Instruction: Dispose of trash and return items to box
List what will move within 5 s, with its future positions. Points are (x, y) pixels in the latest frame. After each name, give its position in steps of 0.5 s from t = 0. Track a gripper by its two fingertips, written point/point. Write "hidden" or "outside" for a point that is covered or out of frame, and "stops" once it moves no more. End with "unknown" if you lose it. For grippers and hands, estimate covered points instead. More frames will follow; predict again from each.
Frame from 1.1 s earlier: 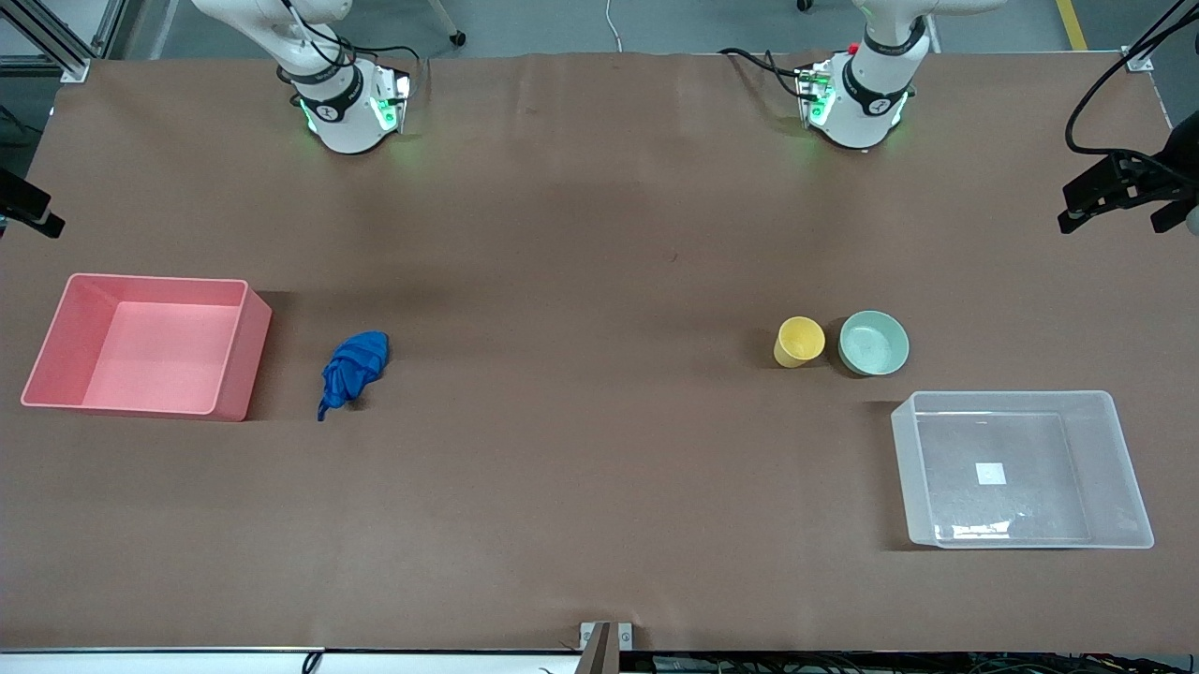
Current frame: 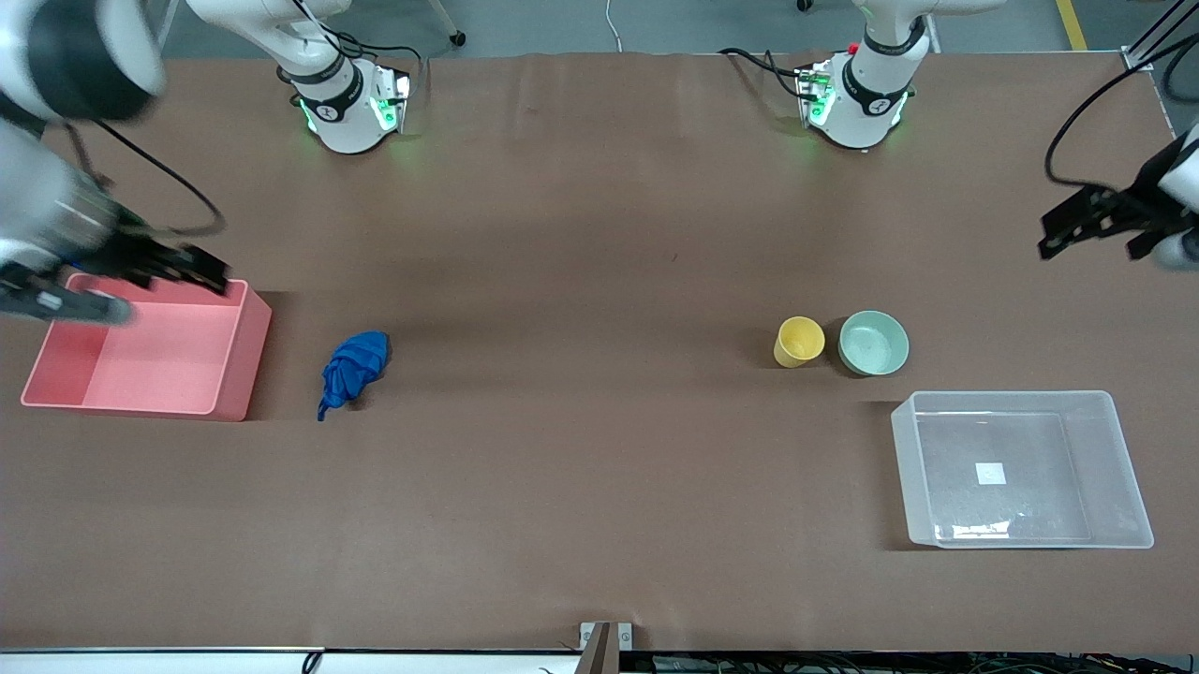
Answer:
blue cloth: (352, 371) (352, 371) (352, 371) (356, 369) (323, 353) (140, 316) (137, 331) (181, 351) stops
green bowl: (873, 343) (873, 343) (873, 343) (873, 343) (871, 343) (896, 328) (951, 382) (980, 451) (969, 467) stops
robot's left gripper: (1041, 261)/(1125, 258) (955, 318)/(1020, 317) (900, 331)/(952, 330) (881, 347)/(925, 347) (889, 341)/(899, 341) (922, 331)/(924, 331) (993, 398)/(996, 398) (1014, 452)/(1016, 452) (993, 460)/(996, 460) (999, 471)/(1034, 471) (971, 403)/(1033, 405)
robot's right gripper: (151, 281)/(219, 287) (283, 356)/(335, 358) (313, 378)/(358, 379) (344, 380)/(358, 381) (305, 363)/(311, 364) (110, 327)/(118, 327) (137, 346)/(144, 346) (134, 351)/(173, 352) (62, 318)/(125, 327) (29, 248)/(99, 264) (9, 232)/(80, 249)

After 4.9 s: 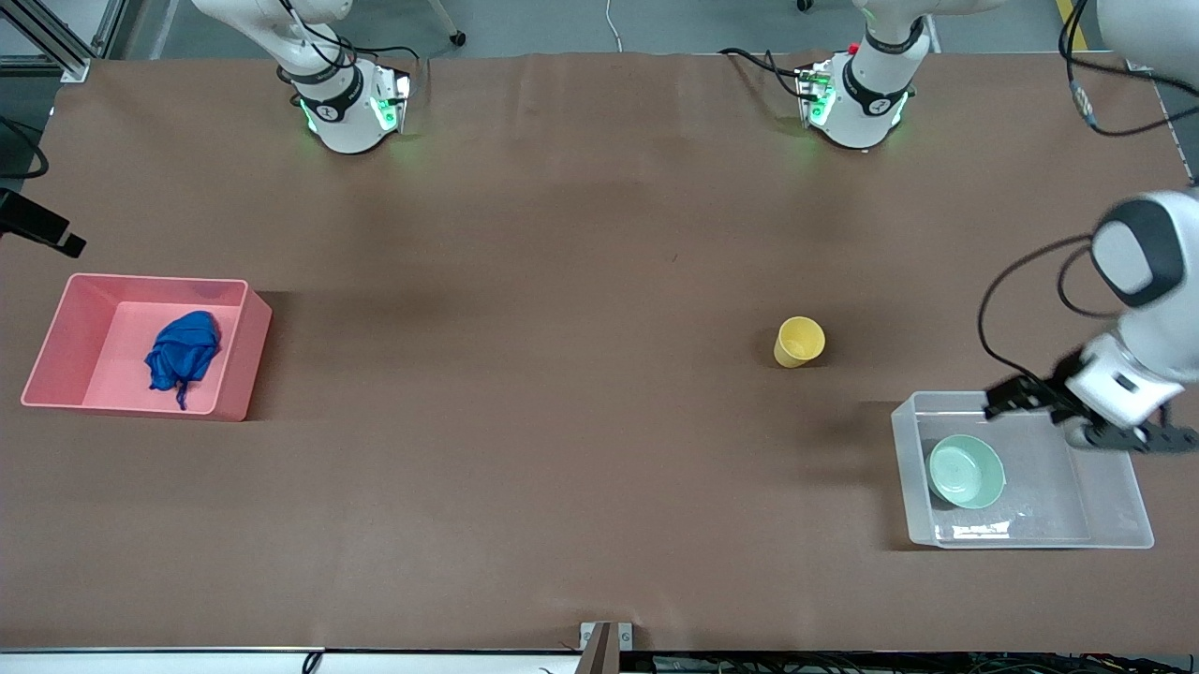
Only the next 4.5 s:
yellow cup: (798, 341) (798, 341) (798, 341) (798, 341) (814, 353) (889, 394) (979, 440) (975, 454) stops
robot's left gripper: (985, 414)/(1047, 416) (854, 342)/(909, 351) (809, 343)/(857, 354) (810, 339)/(835, 346) (821, 353)/(823, 353) (910, 400)/(912, 400) (1007, 449)/(1009, 449) (995, 449)/(998, 449) (1002, 460)/(1039, 461) (1011, 422)/(1077, 419)

